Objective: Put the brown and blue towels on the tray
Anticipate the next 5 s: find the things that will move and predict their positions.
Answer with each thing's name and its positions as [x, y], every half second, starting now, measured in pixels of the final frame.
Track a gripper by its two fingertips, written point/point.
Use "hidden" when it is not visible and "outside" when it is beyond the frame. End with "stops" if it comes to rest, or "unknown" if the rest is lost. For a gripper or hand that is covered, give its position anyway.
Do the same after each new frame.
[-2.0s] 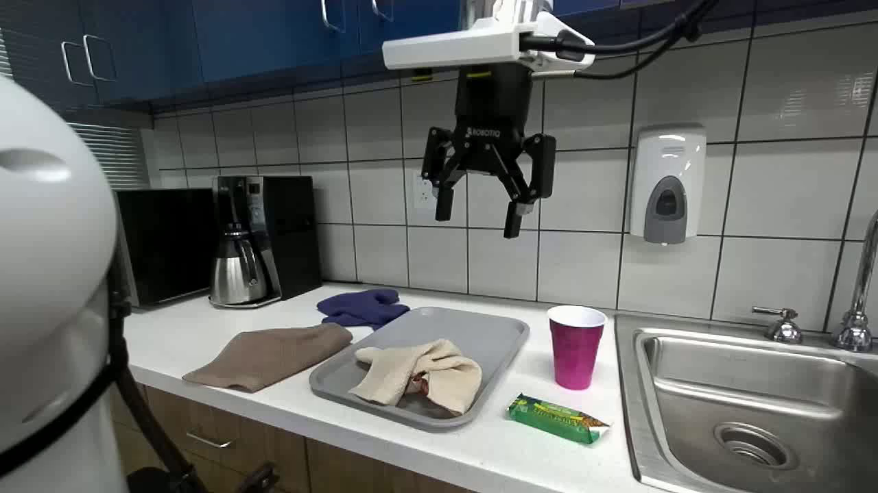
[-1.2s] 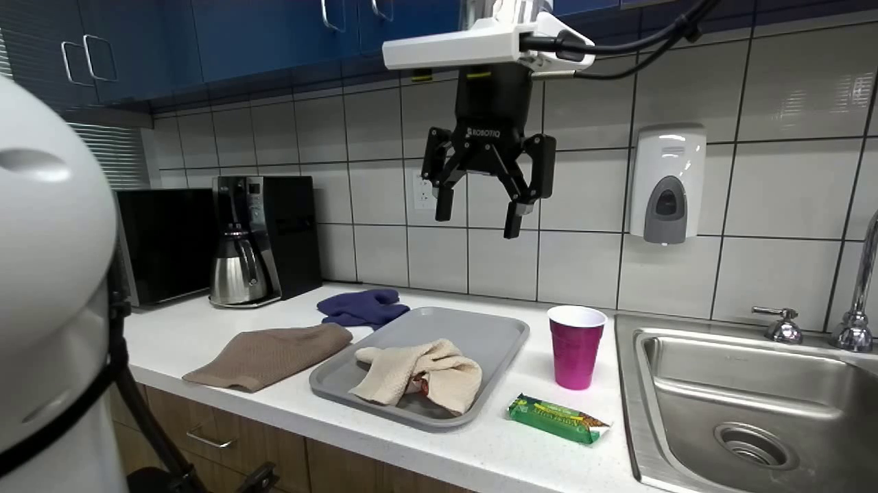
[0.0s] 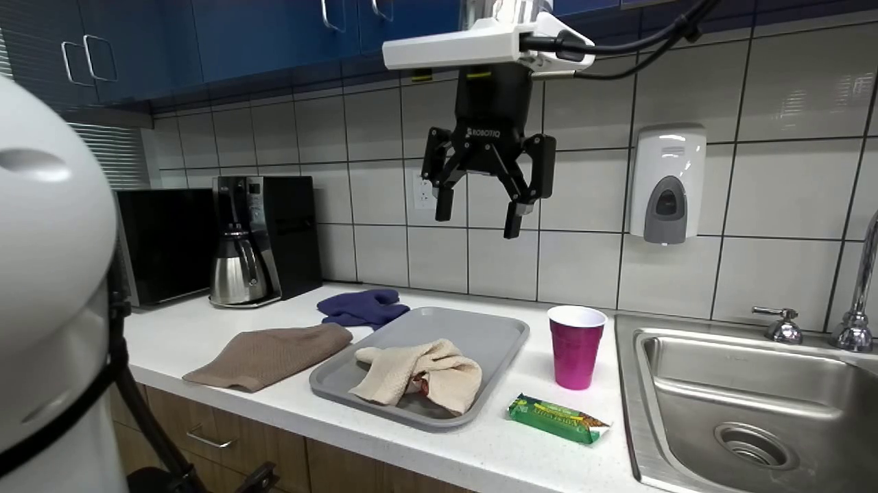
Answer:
gripper: [513, 238]/[447, 223] [490, 253]/[427, 237] [444, 265]/[389, 252] [417, 275]/[367, 263] [403, 285]/[356, 273] [388, 290]/[343, 278] [377, 292]/[334, 282] [359, 297]/[319, 288] [340, 304]/[303, 294] [339, 319]/[305, 308] [340, 333]/[306, 322]

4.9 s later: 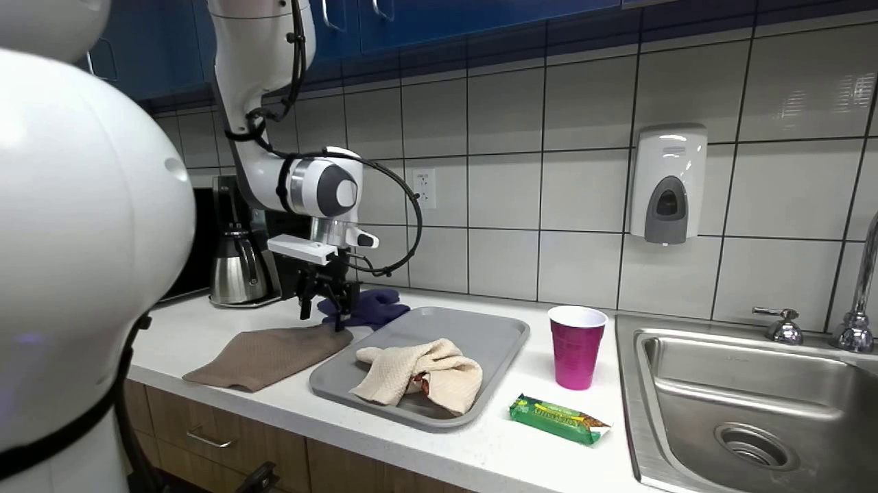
brown towel: [268, 356] [268, 356] [268, 356] [265, 356] [263, 356] [261, 354] [262, 349] [272, 340] [295, 323] [318, 311] [352, 300]
gripper: [339, 330]/[306, 319] [339, 339]/[307, 329] [340, 344]/[307, 334] [335, 346]/[309, 338] [321, 346]/[313, 344] [317, 343]/[314, 343] [311, 324]/[308, 323] [311, 303]/[309, 302] [323, 280]/[320, 279] [340, 265]/[337, 265] [370, 256]/[367, 256]

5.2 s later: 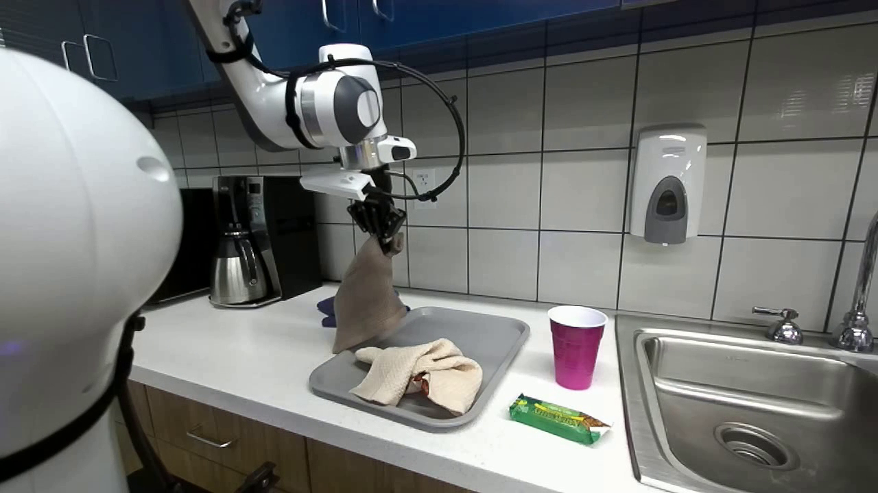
brown towel: [368, 296] [393, 282] [398, 291] [402, 302] [394, 322] [390, 329] [387, 334] stops
gripper: [385, 252]/[382, 251] [411, 236]/[409, 236] [427, 239]/[424, 238] [425, 262]/[422, 262] [416, 288]/[413, 287] [413, 317]/[410, 316] [418, 321]/[405, 315] [431, 310]/[400, 300] [429, 302]/[396, 292] stops

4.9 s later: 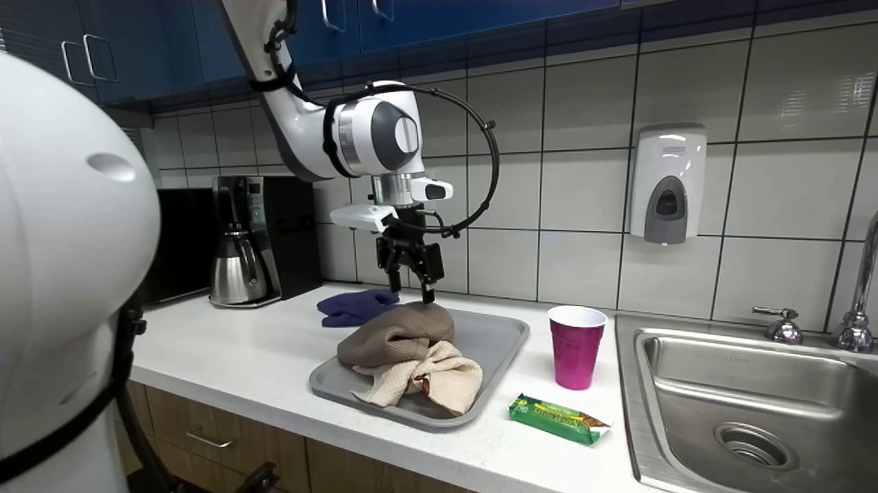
gripper: [429, 302]/[396, 292] [429, 302]/[396, 292] [429, 302]/[396, 293] [421, 296]/[387, 289] [419, 294]/[385, 288] [424, 296]/[387, 293] [427, 294]/[388, 295] [417, 292]/[378, 295] [403, 289]/[366, 292] [396, 295]/[360, 298] [387, 298]/[352, 300]

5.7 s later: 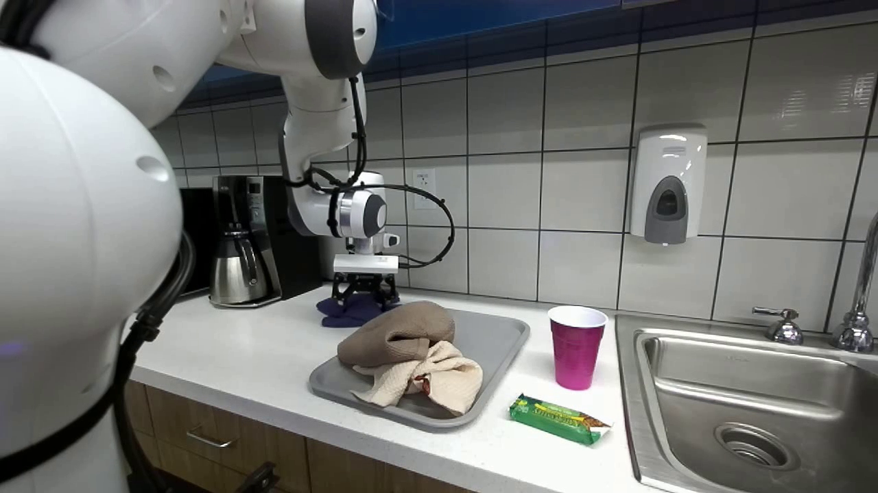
blue towel: [361, 310] [359, 309] [357, 307] [362, 302] [368, 296] [374, 290] [382, 283] [393, 279] [407, 280] [419, 288] [430, 299]
gripper: [382, 312]/[347, 314] [379, 312]/[346, 313] [370, 315]/[357, 316] [366, 310]/[363, 310] [370, 303]/[366, 303] [374, 285]/[371, 285] [380, 275]/[377, 275] [390, 270]/[387, 270] [404, 273]/[400, 273] [417, 280]/[413, 280] [428, 292]/[424, 292]

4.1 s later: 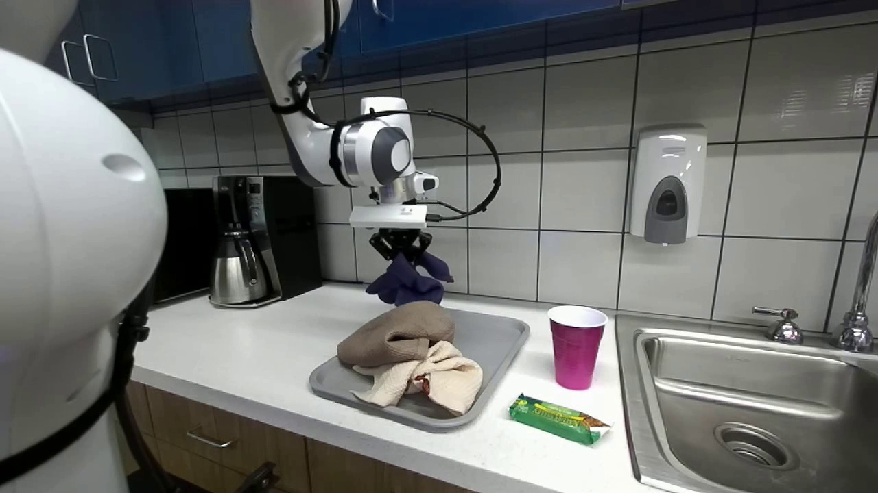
blue towel: [410, 281] [422, 291] [433, 301] [445, 317] [452, 326] stops
gripper: [407, 275]/[404, 275] [421, 283]/[417, 283] [429, 296]/[426, 296] [434, 317]/[430, 316] [439, 332]/[436, 331] [452, 333]/[429, 329] [461, 324]/[422, 317] [458, 305]/[418, 300] [452, 292]/[412, 289] [440, 290]/[399, 287] [444, 288]/[401, 284]

